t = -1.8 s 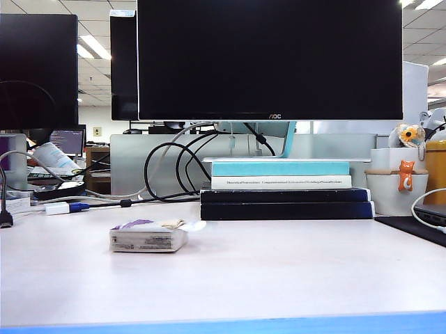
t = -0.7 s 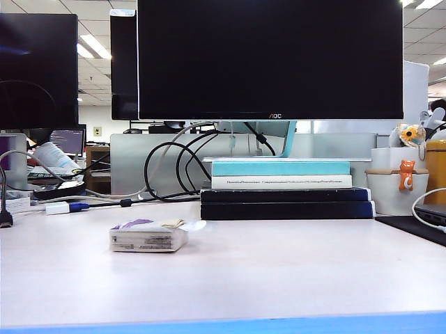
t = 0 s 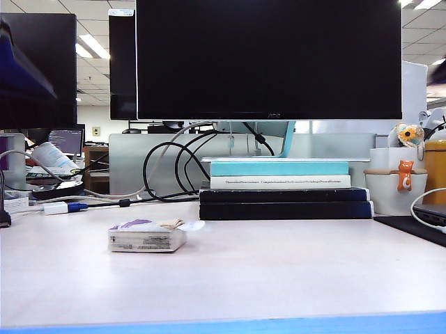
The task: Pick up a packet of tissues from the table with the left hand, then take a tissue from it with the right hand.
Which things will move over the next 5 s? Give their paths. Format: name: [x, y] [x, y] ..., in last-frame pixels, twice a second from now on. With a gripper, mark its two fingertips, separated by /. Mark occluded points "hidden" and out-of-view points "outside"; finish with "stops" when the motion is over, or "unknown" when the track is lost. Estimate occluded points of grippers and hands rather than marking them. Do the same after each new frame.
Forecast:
white and purple tissue packet: [148, 236] [148, 236] [148, 236] [148, 236] [148, 236] [148, 236] [149, 235] [150, 236] [151, 236] [153, 234] [157, 235]
robot's left gripper: [55, 89]/[58, 101] [94, 118]/[86, 134] [100, 152]/[86, 165] [119, 167]/[99, 187] [134, 198]/[113, 213] [139, 229]/[121, 245] [148, 226]/[136, 240] [160, 234]/[150, 244] [163, 240]/[149, 258] [148, 237]/[136, 251] [180, 250]/[165, 265]
robot's right gripper: [431, 83]/[432, 84] [394, 120]/[396, 120] [352, 117]/[352, 119] [318, 115]/[318, 117] [320, 136]/[320, 138] [320, 137]/[321, 139] [320, 138]/[321, 139] [321, 145]/[322, 147] [321, 145]/[322, 147] [321, 146]/[322, 148] [323, 150]/[324, 152]

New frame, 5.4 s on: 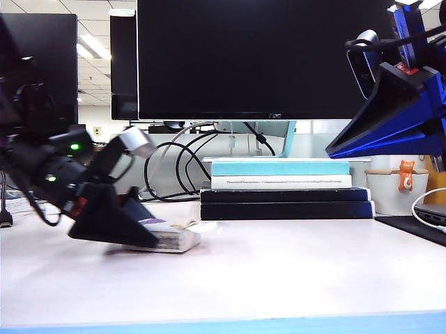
white and purple tissue packet: [161, 236] [164, 234] [193, 191] [220, 149] [240, 124] [246, 112] [246, 106] [250, 107] [256, 108] [239, 116] [206, 137]
folded beige tissue: [165, 227] [168, 225] [195, 181] [222, 137] [242, 111] [249, 100] [250, 93] [254, 94] [260, 94] [260, 97] [293, 153]
robot's left gripper: [166, 247]/[154, 259] [163, 250]/[157, 254] [183, 231]/[177, 237] [219, 150]/[214, 153] [243, 133]/[239, 134] [246, 121]/[242, 124] [248, 114]/[245, 116] [246, 118]/[243, 121] [260, 110]/[258, 113] [234, 128]/[234, 133] [195, 148]/[195, 151]
robot's right gripper: [324, 154]/[325, 155] [326, 157]/[327, 158] [307, 118]/[308, 120] [292, 24]/[293, 58] [288, 24]/[288, 55] [285, 43]/[286, 74] [281, 71]/[284, 99] [280, 73]/[283, 100] [281, 82]/[281, 86] [281, 84]/[281, 87] [303, 158]/[305, 160]

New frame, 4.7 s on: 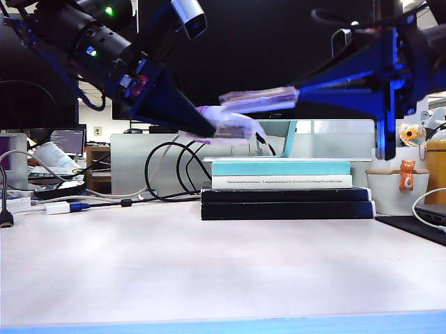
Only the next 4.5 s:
white and purple tissue packet: [219, 126] [196, 145] [191, 215] [190, 232] stops
folded beige tissue: [259, 100] [318, 192] [331, 215] [342, 246] stops
robot's left gripper: [218, 133]/[217, 136] [191, 149]/[193, 152] [184, 186]/[200, 184] [174, 184]/[200, 180] [104, 115]/[133, 116] outside/[19, 80] outside outside outside outside
robot's right gripper: [282, 91]/[282, 94] [329, 183]/[330, 185] [328, 182]/[337, 190] [328, 186]/[372, 210] [376, 73]/[424, 89] outside outside outside outside outside

